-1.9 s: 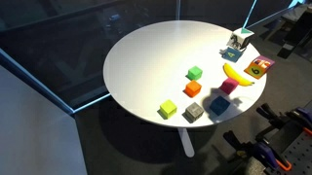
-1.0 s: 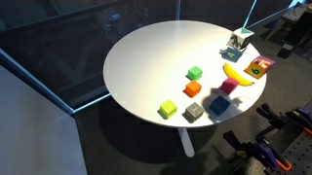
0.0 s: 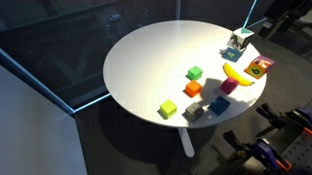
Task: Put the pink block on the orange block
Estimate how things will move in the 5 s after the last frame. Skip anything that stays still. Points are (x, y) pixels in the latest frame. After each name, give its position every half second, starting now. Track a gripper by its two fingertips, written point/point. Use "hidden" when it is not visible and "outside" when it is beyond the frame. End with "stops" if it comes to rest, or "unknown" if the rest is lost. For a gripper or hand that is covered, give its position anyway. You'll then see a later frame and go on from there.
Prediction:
gripper: (281, 33)/(263, 38) (267, 24)/(249, 27) (262, 37)/(244, 41) (258, 42)/(240, 47) (257, 41)/(239, 47) (257, 42)/(239, 48) (254, 43)/(236, 49) (253, 47)/(236, 54) (247, 55)/(233, 64) (239, 63)/(228, 73) (238, 70)/(227, 80)

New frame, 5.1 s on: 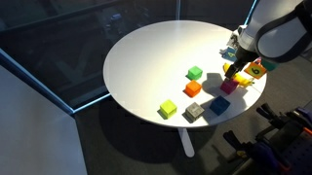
pink block: (229, 86) (229, 86) (229, 86) (229, 86) (229, 86) (230, 86) (231, 85) (233, 82) (233, 79) (230, 81) (227, 85)
gripper: (238, 71)/(227, 81) (239, 73)/(227, 82) (238, 74)/(227, 83) (237, 74)/(226, 83) (236, 78)/(225, 86) (234, 81)/(225, 88) (232, 83)/(226, 88) (235, 81)/(229, 85) (234, 76)/(229, 81) (230, 77)/(225, 83) (228, 82)/(223, 89)

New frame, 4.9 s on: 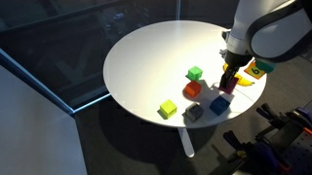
pink block: (228, 85) (223, 85) (215, 82) (207, 82) (201, 82) (197, 82) (195, 81) stops
gripper: (229, 82)/(224, 88) (224, 82)/(219, 89) (216, 78)/(212, 85) (209, 78)/(204, 85) (203, 81)/(197, 86) (199, 78)/(193, 84) (197, 78)/(191, 84) (197, 78)/(190, 84) (200, 75)/(188, 84) (200, 72)/(188, 81) (209, 70)/(196, 80)

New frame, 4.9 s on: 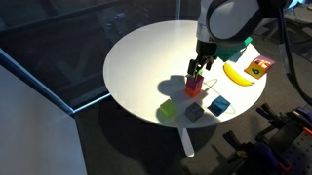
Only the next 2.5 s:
gripper: (207, 70)/(194, 79) (224, 74)/(211, 84) (245, 70)/(231, 81) (262, 59)/(247, 71) (270, 54)/(255, 65) (270, 54)/(255, 66)

